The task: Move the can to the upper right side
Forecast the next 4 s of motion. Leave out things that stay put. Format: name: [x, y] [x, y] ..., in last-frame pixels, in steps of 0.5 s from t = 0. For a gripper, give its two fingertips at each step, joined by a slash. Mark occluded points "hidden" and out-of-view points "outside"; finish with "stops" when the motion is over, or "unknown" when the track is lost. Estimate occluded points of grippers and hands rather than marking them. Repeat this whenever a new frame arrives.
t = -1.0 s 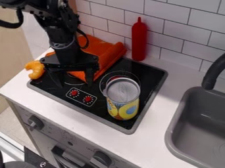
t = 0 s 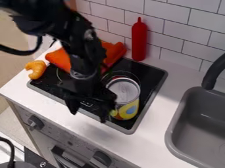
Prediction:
yellow labeled can: [123, 99] [123, 98] [131, 88] [137, 74] [140, 67] stops
black robot gripper: [74, 114]/[103, 122] [97, 116]/[127, 125] [110, 106]/[140, 111] [119, 92]/[148, 95] [123, 88]/[152, 90] [111, 90]/[140, 90] [92, 91]/[121, 87] [76, 88]/[103, 81] [70, 68]/[97, 63]

